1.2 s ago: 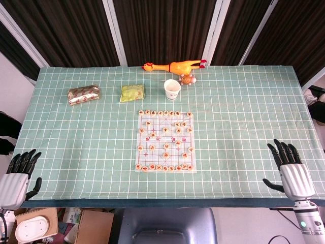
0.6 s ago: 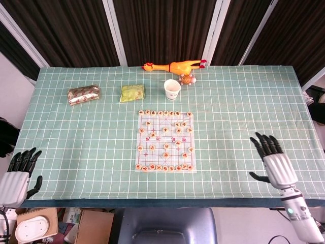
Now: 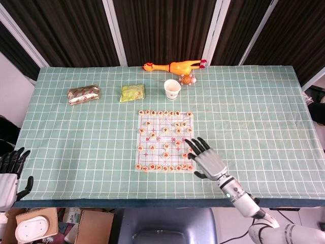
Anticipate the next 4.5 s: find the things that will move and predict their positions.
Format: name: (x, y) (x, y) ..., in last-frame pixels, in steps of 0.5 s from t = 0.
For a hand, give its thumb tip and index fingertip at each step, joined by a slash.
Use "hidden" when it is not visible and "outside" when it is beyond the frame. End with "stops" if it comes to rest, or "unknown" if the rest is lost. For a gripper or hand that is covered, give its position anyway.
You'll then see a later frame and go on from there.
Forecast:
round wooden xiangqi piece with red character: (184, 166) (184, 166) (184, 166) (184, 167) (184, 164) (181, 159) (177, 154) stops
left robot hand: (31, 176)/(30, 150) (29, 178)/(28, 152) (29, 179)/(27, 152) (28, 179)/(26, 152) (27, 179)/(25, 153) (25, 179)/(23, 153) (23, 179)/(20, 153) (24, 179)/(22, 153) stops
right robot hand: (194, 172)/(189, 158) (187, 171)/(183, 161) (185, 170)/(182, 162) (184, 171)/(182, 163) (183, 169)/(182, 161) (180, 163)/(179, 156) (176, 158)/(174, 151) (177, 159)/(175, 151) (186, 159)/(183, 146) (248, 161)/(249, 132)

